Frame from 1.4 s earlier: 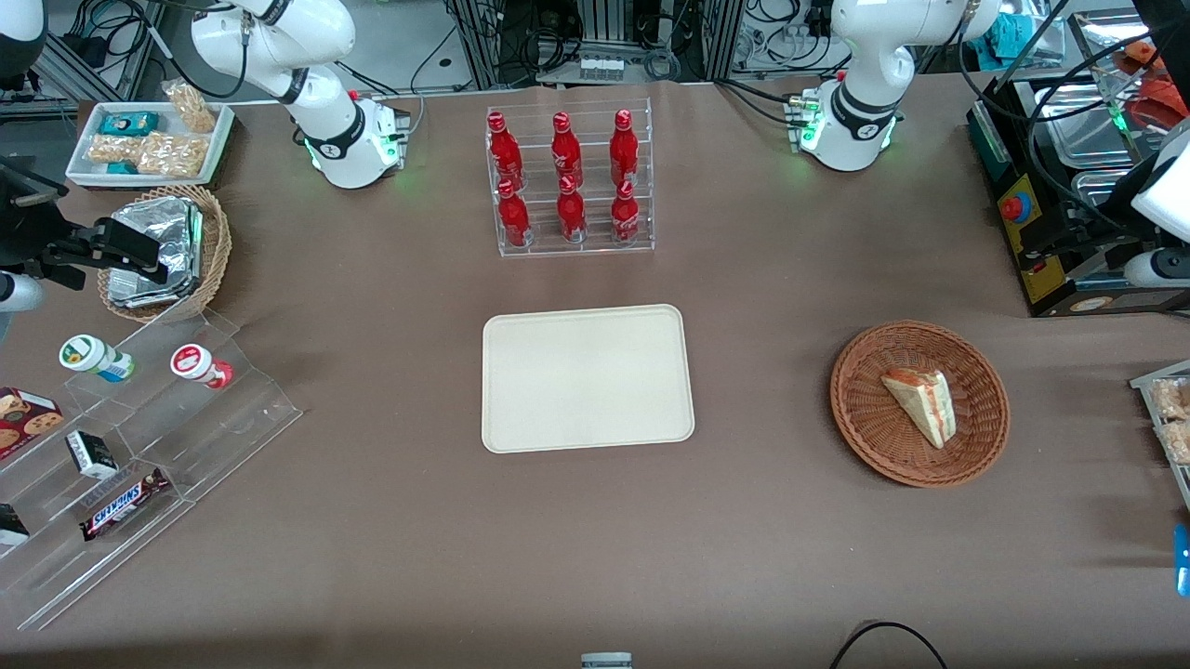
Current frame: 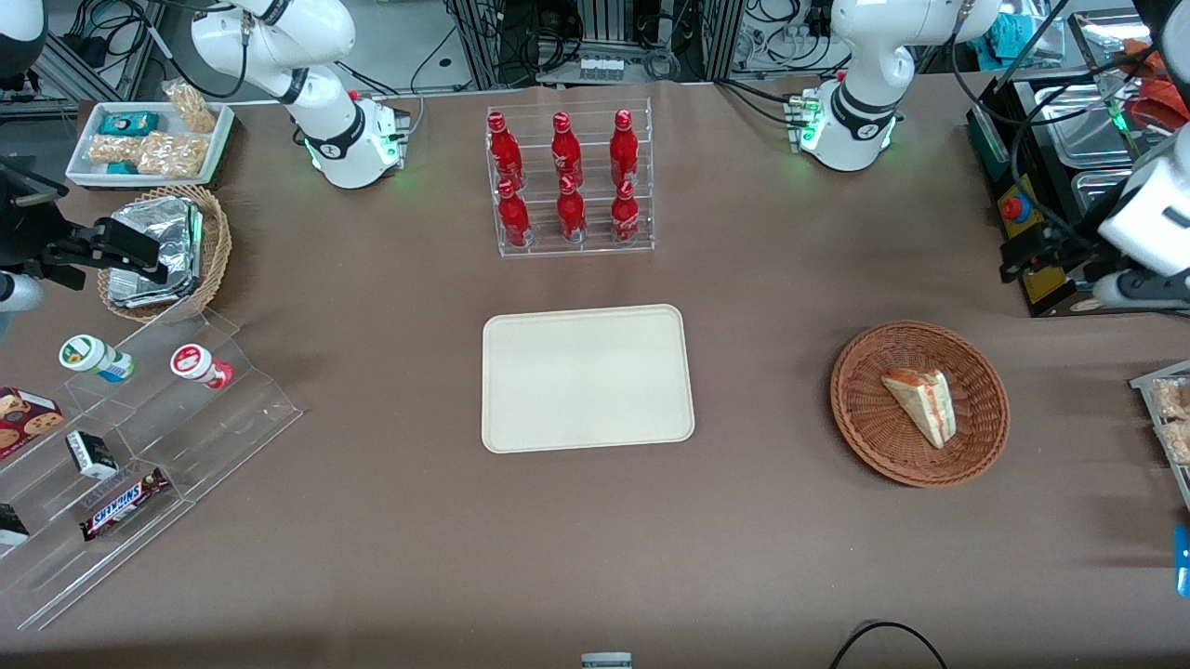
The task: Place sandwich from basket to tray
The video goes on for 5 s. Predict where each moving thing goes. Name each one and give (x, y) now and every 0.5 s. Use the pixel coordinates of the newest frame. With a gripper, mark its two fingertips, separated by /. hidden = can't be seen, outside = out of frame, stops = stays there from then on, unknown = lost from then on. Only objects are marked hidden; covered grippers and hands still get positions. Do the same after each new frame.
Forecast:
wedge sandwich: (924, 403) (924, 403) (924, 403) (924, 403) (913, 400) (855, 397) (716, 388) (616, 382) (592, 381) stops
gripper: (1005, 277)/(1081, 277) (954, 331)/(1018, 331) (930, 372)/(983, 365) (917, 400)/(952, 372) (912, 401)/(927, 390) (876, 374)/(884, 372) (713, 366)/(721, 365) (604, 359)/(612, 358) (578, 362)/(587, 361) (566, 355)/(610, 347) (652, 344)/(706, 329)

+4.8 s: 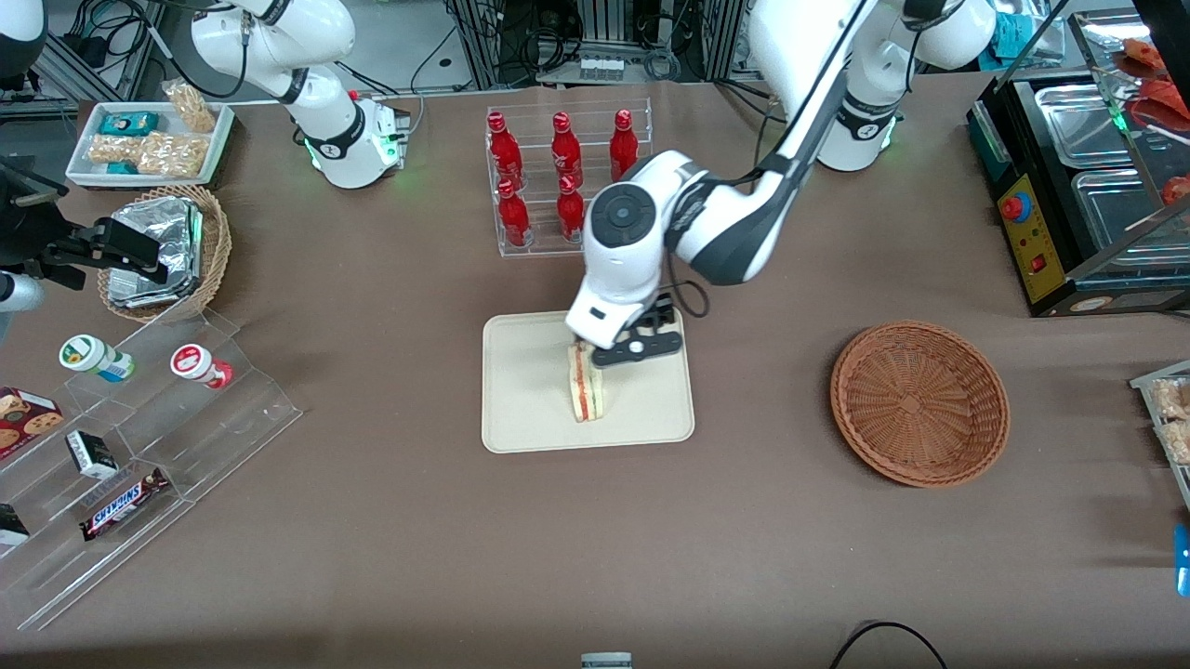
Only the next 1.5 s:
gripper: (599, 343)/(652, 332) (707, 353)/(762, 340) (810, 326)/(872, 323) (910, 287)/(979, 293)

